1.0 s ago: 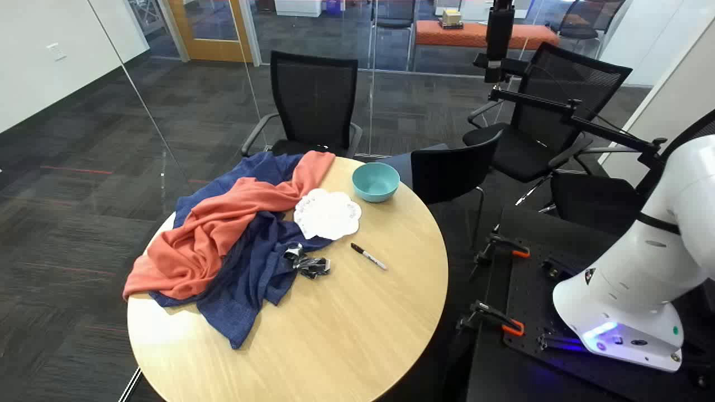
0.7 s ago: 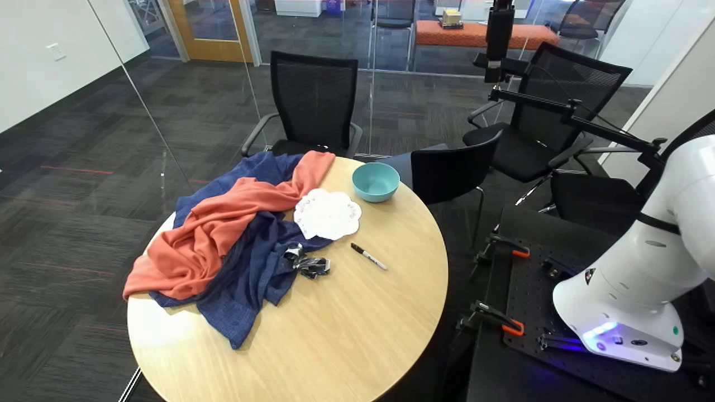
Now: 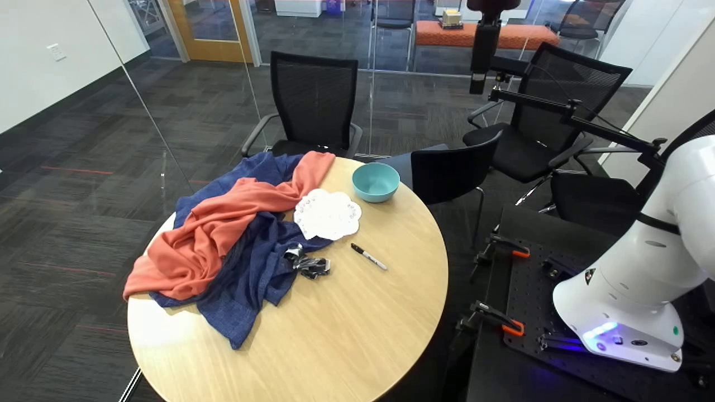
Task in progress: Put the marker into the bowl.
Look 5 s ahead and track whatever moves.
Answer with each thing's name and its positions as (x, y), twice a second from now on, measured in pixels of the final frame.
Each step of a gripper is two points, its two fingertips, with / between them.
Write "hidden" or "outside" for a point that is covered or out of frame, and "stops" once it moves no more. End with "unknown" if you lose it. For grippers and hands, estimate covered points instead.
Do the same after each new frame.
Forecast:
gripper: (479, 72)/(475, 91) (444, 124)/(430, 145) (417, 169)/(402, 188) (401, 199)/(385, 219) (395, 211)/(379, 231) (396, 215)/(380, 235) (388, 224)/(372, 244) (381, 235)/(363, 254) (376, 241)/(358, 260) (374, 243)/(356, 261) (369, 250)/(359, 259)

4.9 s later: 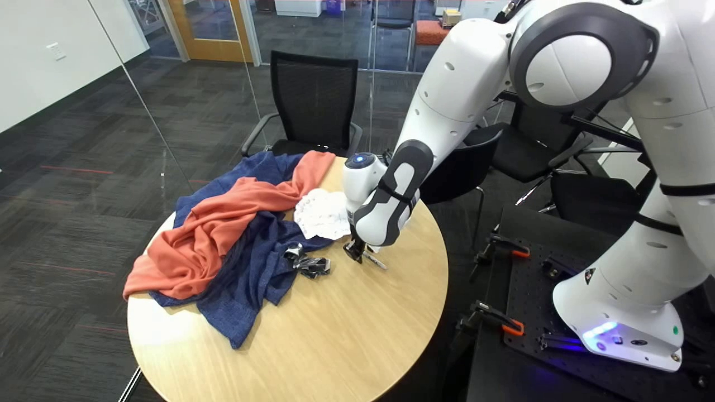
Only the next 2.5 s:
black and grey marker: (369, 256) (367, 251) (381, 216) (378, 186) (377, 171) (374, 173)
gripper: (370, 249)/(359, 260) (366, 247)/(363, 250) (380, 208)/(376, 210) (377, 177)/(373, 178) (382, 163)/(378, 164) (376, 168)/(372, 169)

